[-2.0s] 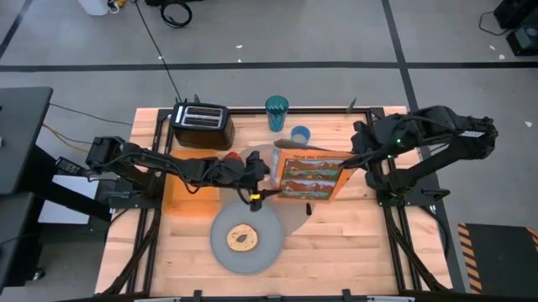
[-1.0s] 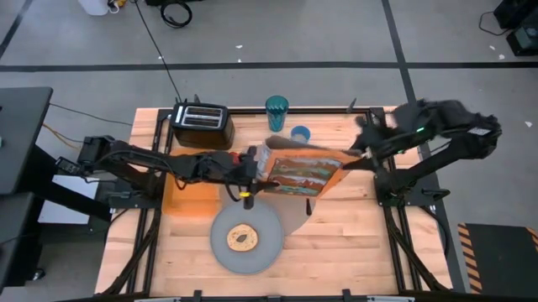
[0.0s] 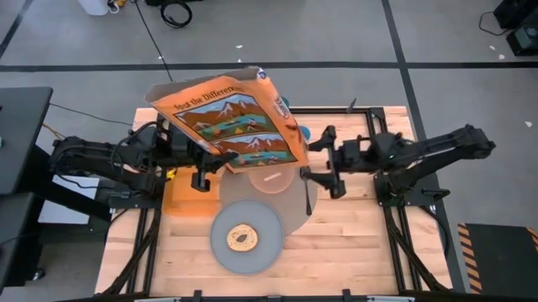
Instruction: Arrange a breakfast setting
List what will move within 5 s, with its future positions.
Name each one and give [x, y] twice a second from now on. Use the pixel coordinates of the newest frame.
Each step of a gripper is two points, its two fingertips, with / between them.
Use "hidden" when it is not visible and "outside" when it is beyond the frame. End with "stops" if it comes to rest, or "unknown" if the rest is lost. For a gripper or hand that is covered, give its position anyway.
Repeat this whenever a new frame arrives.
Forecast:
orange cereal box: [236, 124] [244, 128] [252, 131] [272, 136] [295, 141] [311, 148] [321, 158] [308, 163] [300, 158] [292, 152] [283, 153]
robot's left gripper: [238, 143]/[237, 153] [258, 151]/[258, 161] [268, 152]/[267, 163] [267, 153]/[266, 172] [255, 178]/[255, 194] [233, 171]/[238, 184] [224, 166]/[230, 178] [222, 165]/[229, 176] [216, 164]/[221, 176] [209, 163]/[215, 174] [206, 164]/[210, 176]
robot's right gripper: [303, 172]/[300, 148] [290, 171]/[288, 142] [295, 162]/[294, 140] [299, 162]/[298, 143] [332, 161]/[329, 142] [339, 168]/[338, 153] [349, 170]/[349, 156] [339, 170]/[340, 156] [328, 168]/[329, 153] [321, 162]/[322, 148] [309, 157]/[311, 143]

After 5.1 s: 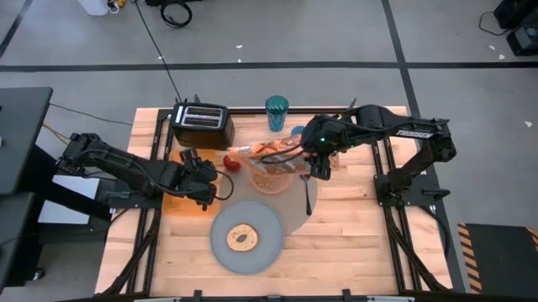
orange cereal box: [281, 155] [295, 149] [286, 158] [291, 156] [296, 154] [308, 162] [319, 162] [321, 157] [323, 153] [324, 151] [323, 157]
robot's left gripper: [206, 164]/[210, 176] [210, 161]/[213, 173] [214, 156]/[217, 168] [213, 153]/[216, 166] [212, 157]/[215, 170] [214, 168]/[216, 182] [225, 174]/[227, 188] [232, 192]/[231, 206] [226, 178]/[225, 192] [259, 163]/[260, 182] [301, 162]/[301, 183]
robot's right gripper: [306, 160]/[309, 146] [320, 158]/[324, 144] [313, 161]/[315, 147] [320, 156]/[324, 143] [324, 159]/[326, 144] [339, 169]/[340, 154] [346, 171]/[347, 158] [352, 171]/[351, 158] [348, 167]/[348, 153] [350, 172]/[348, 157] [343, 174]/[340, 158]

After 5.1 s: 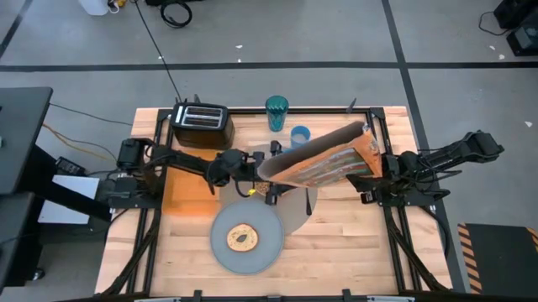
orange cereal box: [323, 158] [318, 155] [308, 147] [292, 142] [283, 140] [297, 149] [298, 150] [320, 120] [353, 106] [360, 110] [360, 112]
robot's left gripper: [304, 163]/[302, 184] [304, 167]/[300, 188] [301, 155]/[300, 168] [289, 150]/[289, 150] [267, 145]/[267, 145] [285, 156]/[285, 157] [283, 152]/[282, 157] [248, 136]/[249, 152] [229, 155]/[229, 171] [230, 175]/[227, 191] [228, 176]/[225, 192]
robot's right gripper: [343, 174]/[340, 158] [343, 171]/[342, 155] [334, 169]/[333, 153] [316, 171]/[318, 148] [318, 160]/[321, 133] [304, 158]/[307, 135] [306, 146]/[306, 143] [320, 127]/[320, 127] [361, 105]/[361, 105] [364, 112]/[365, 112] [359, 109]/[367, 109]

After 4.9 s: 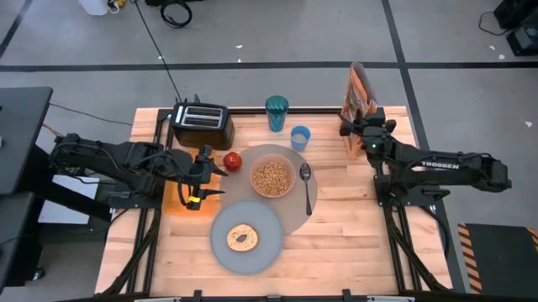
robot's left gripper: [228, 176]/[225, 192] [227, 176]/[224, 192] [227, 176]/[225, 192] [229, 175]/[227, 191] [237, 179]/[233, 194] [245, 183]/[242, 198] [221, 164]/[220, 179] [211, 160]/[212, 174] [202, 158]/[203, 172] [209, 162]/[211, 175] [210, 169]/[211, 179]
robot's right gripper: [358, 109]/[365, 109] [360, 103]/[373, 101] [374, 82]/[391, 81] [335, 117]/[341, 106] [301, 196]/[299, 187] [286, 205]/[286, 205] [316, 187]/[315, 187] [329, 189]/[329, 189] [333, 178]/[333, 178] [334, 175]/[334, 175] [334, 170]/[334, 170]

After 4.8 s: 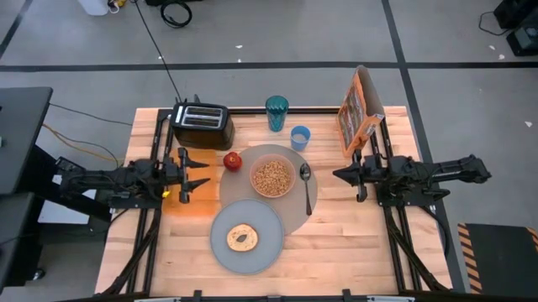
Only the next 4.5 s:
robot's left gripper: [210, 166]/[210, 179] [210, 181]/[210, 184] [211, 176]/[211, 178] stops

